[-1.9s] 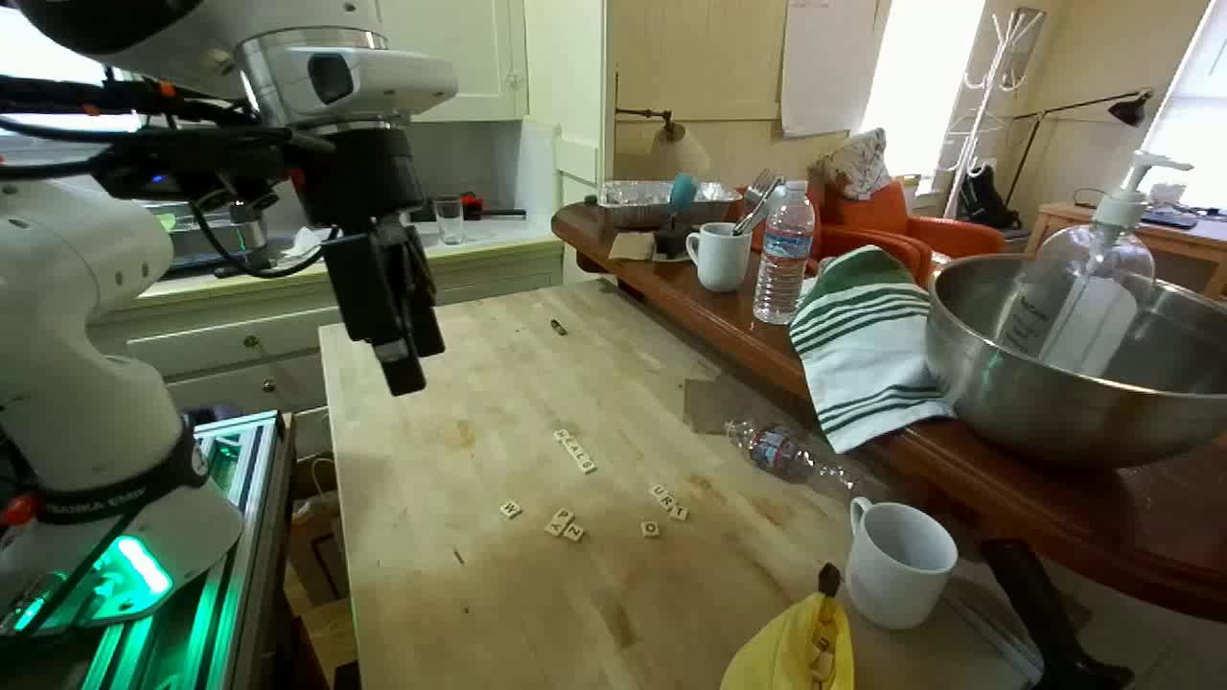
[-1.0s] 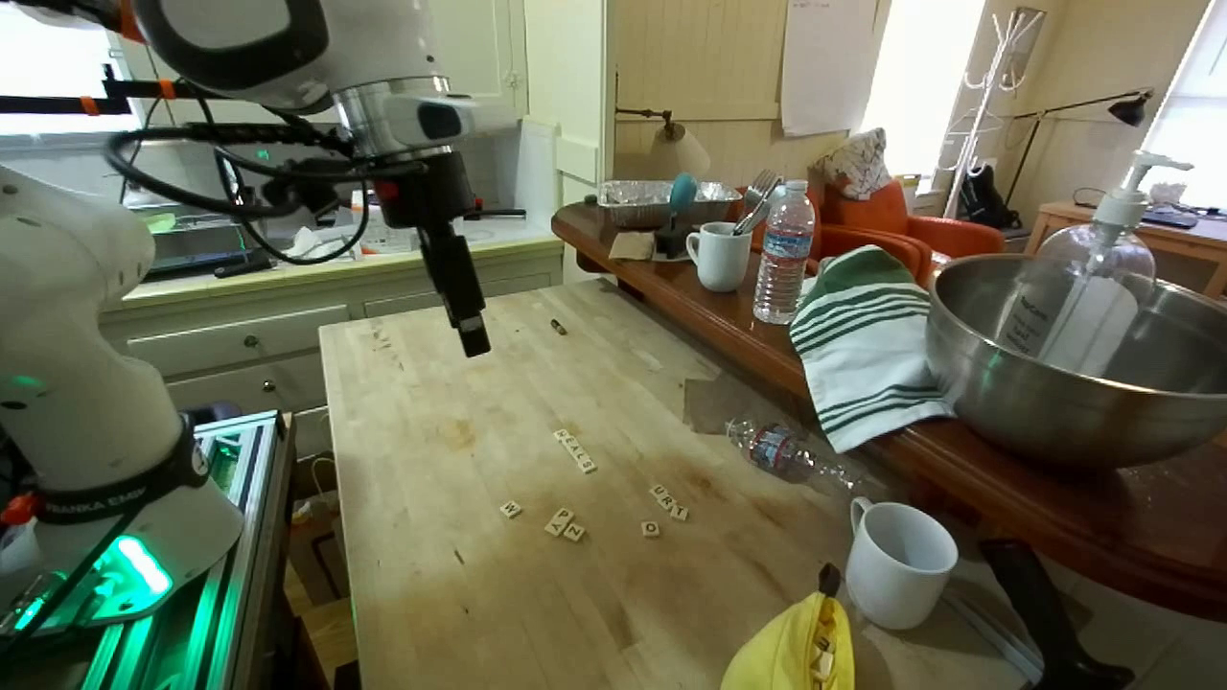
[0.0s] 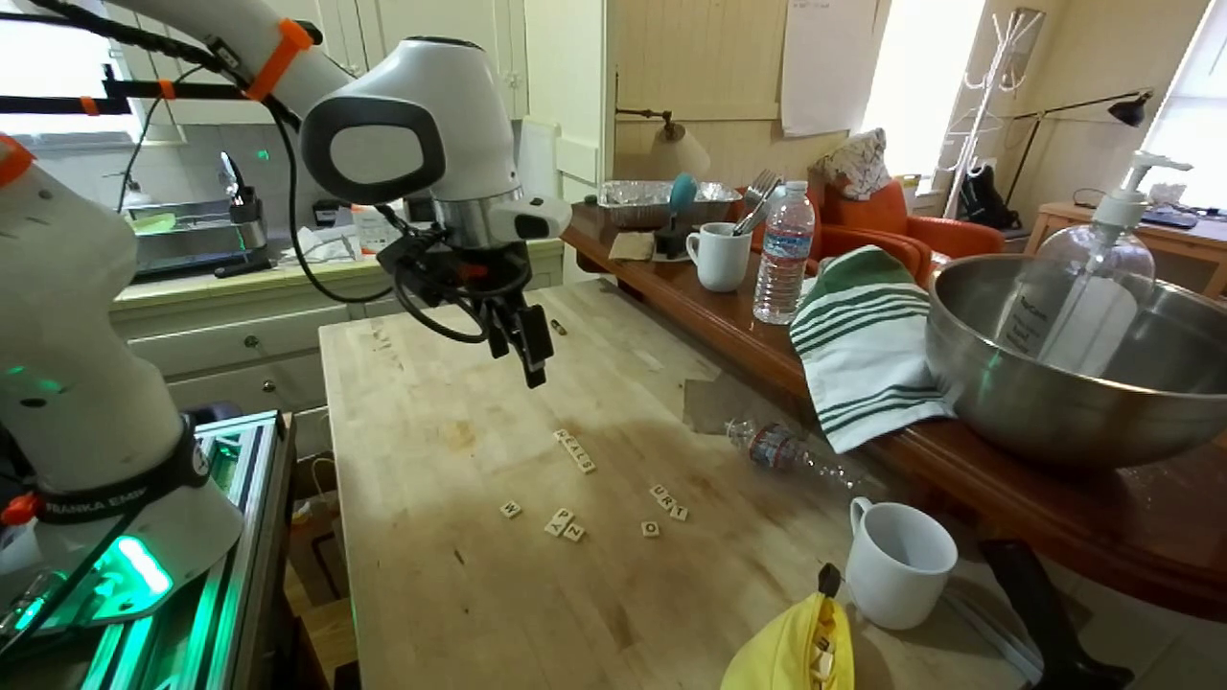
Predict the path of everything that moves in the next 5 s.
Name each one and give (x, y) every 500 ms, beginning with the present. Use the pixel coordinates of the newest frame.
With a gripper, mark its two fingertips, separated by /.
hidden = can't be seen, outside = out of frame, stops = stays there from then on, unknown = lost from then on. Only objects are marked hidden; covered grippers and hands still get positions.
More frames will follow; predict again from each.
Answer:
cream letter tile: (562, 435) (562, 435) (562, 435) (562, 435) (562, 435) (566, 435) (578, 437) (595, 451) (614, 477) (633, 503) (641, 518)
gripper: (537, 384)/(503, 357) (535, 391)/(500, 365) (545, 419)/(514, 397) (544, 430)/(533, 422) (556, 424)/(556, 424) (565, 429)/(564, 429) (574, 427)/(574, 427) (604, 432)/(604, 431) (627, 447)/(627, 447) (641, 486)/(641, 485) (644, 513)/(644, 513)

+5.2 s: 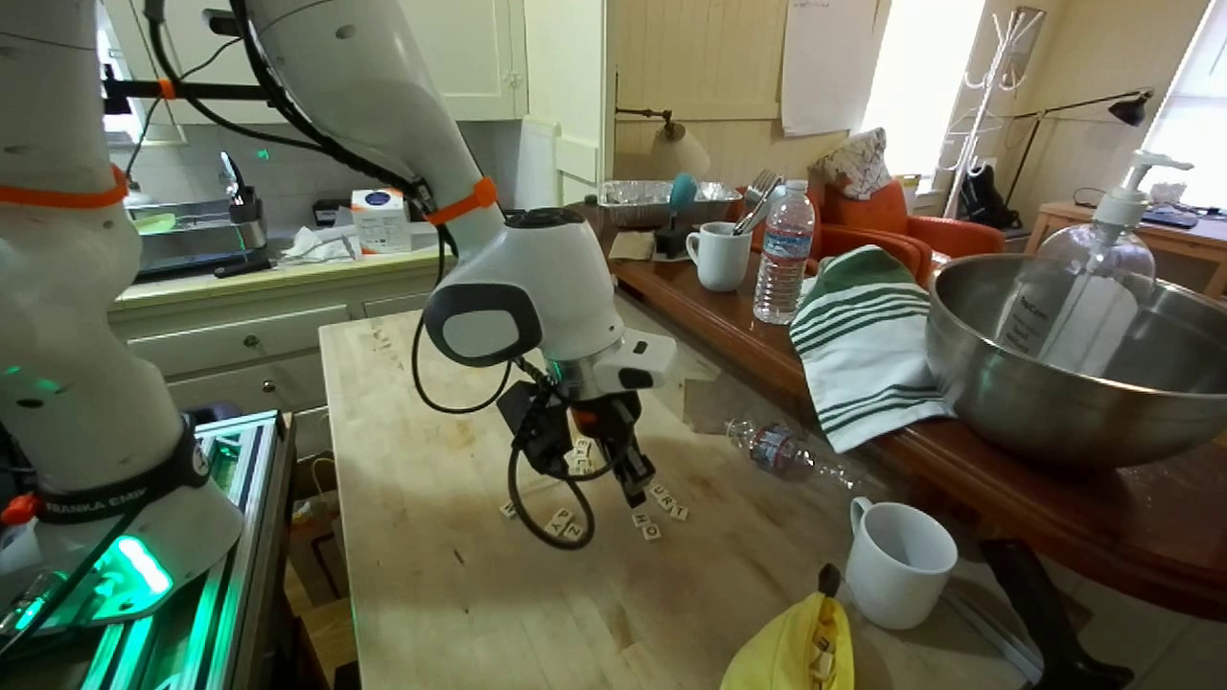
cream letter tile: (564, 516) (564, 516) (564, 516) (564, 516) (564, 515) (563, 504) (559, 476) (556, 462) (553, 449) (550, 438) (551, 436)
gripper: (637, 503)/(637, 502) (601, 495)/(601, 495) (570, 503)/(569, 503) (565, 511)/(564, 511) (562, 513)/(562, 512) (564, 497)/(563, 497) (560, 469)/(560, 469) (548, 453)/(547, 453) (545, 443)/(545, 443) (552, 434)/(551, 434) (551, 430)/(551, 429)

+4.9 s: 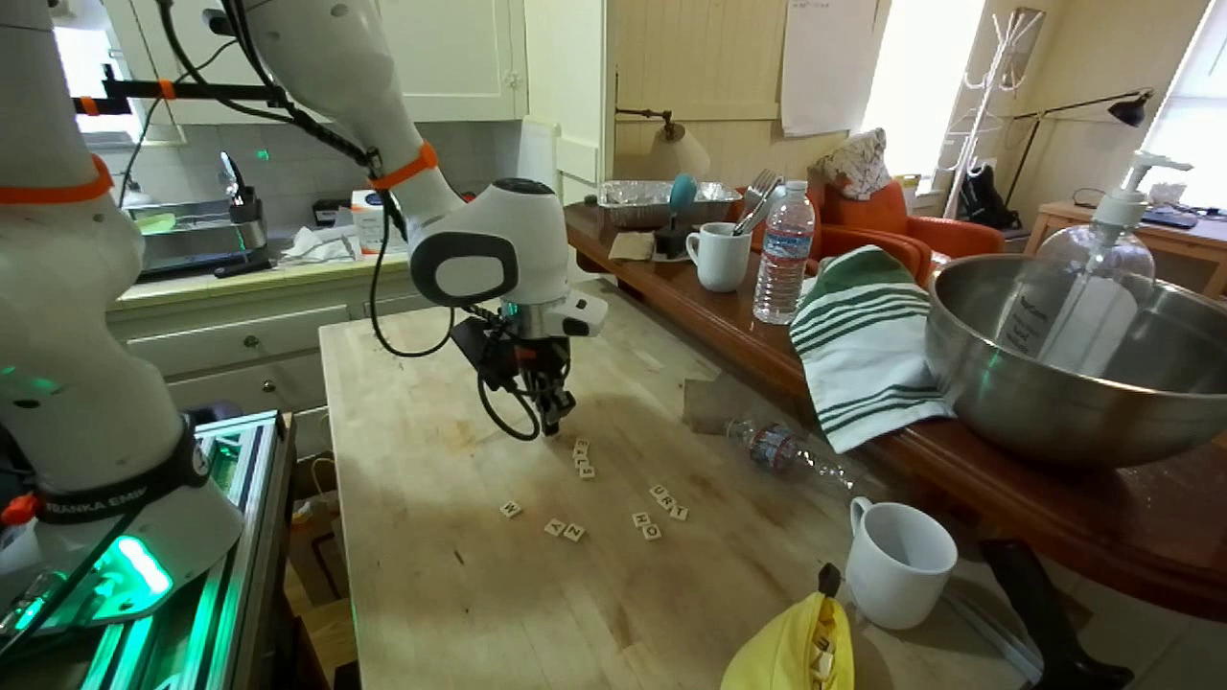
gripper: (552, 431)/(551, 431) (555, 424)/(555, 424) (565, 432)/(565, 432) (582, 437)/(582, 437) (591, 441)/(590, 440) (588, 436)/(588, 436) (580, 434)/(579, 434) (569, 434)/(569, 434) stops

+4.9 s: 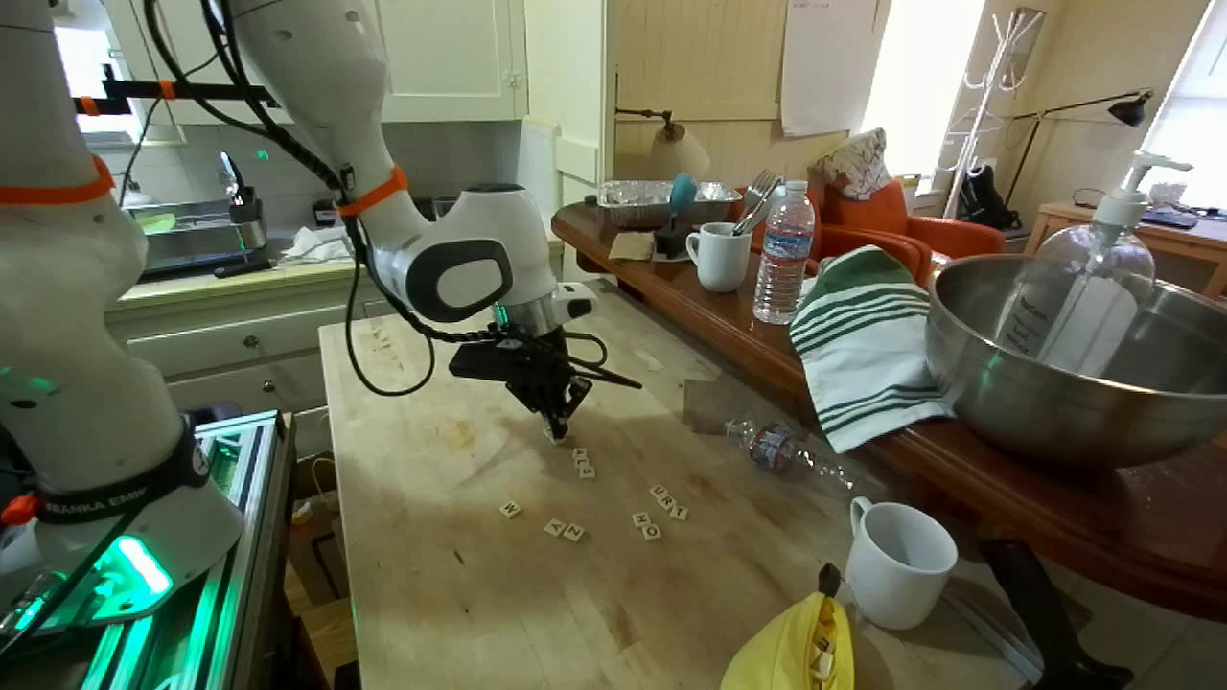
gripper: (562, 433)/(562, 433) (562, 433)/(561, 432) (563, 431)/(563, 431) (564, 429)/(564, 429) (575, 449)/(575, 449) (582, 466)/(581, 466) (593, 473)/(593, 472) (603, 469)/(603, 469) (617, 459)/(617, 459) (622, 446)/(622, 446) (614, 435)/(613, 435)

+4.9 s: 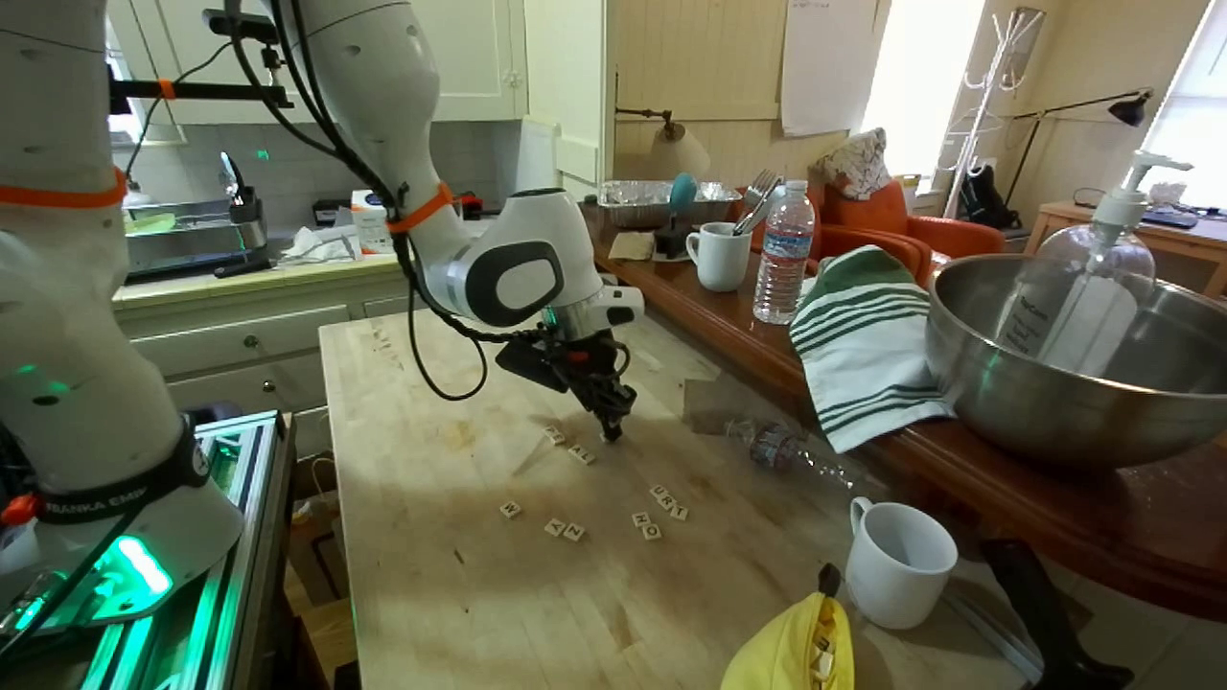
gripper: (615, 436)/(615, 436) (597, 429)/(597, 428) (589, 436)/(588, 435) (589, 441)/(588, 441) (586, 441)/(585, 441) (577, 442)/(577, 442) stops

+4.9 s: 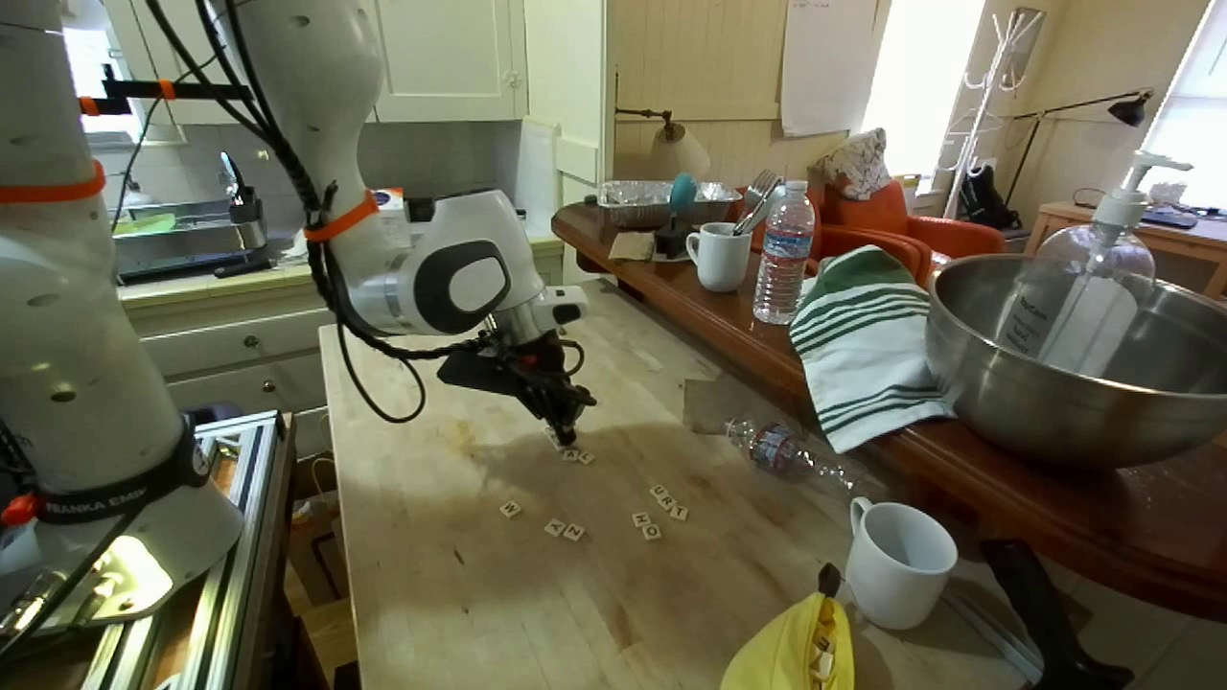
cream letter tile: (585, 458) (585, 458) (585, 458) (596, 458) (610, 458) (633, 462) (658, 472) hidden hidden hidden (648, 485)
gripper: (570, 440)/(569, 440) (572, 442)/(572, 442) (571, 452)/(570, 452) (577, 453)/(577, 453) (598, 454)/(597, 453) (621, 458)/(621, 457) (645, 472)/(644, 472) (649, 484)/(648, 484) (656, 494)/(655, 494) (661, 497)/(661, 497) (682, 504)/(682, 504)

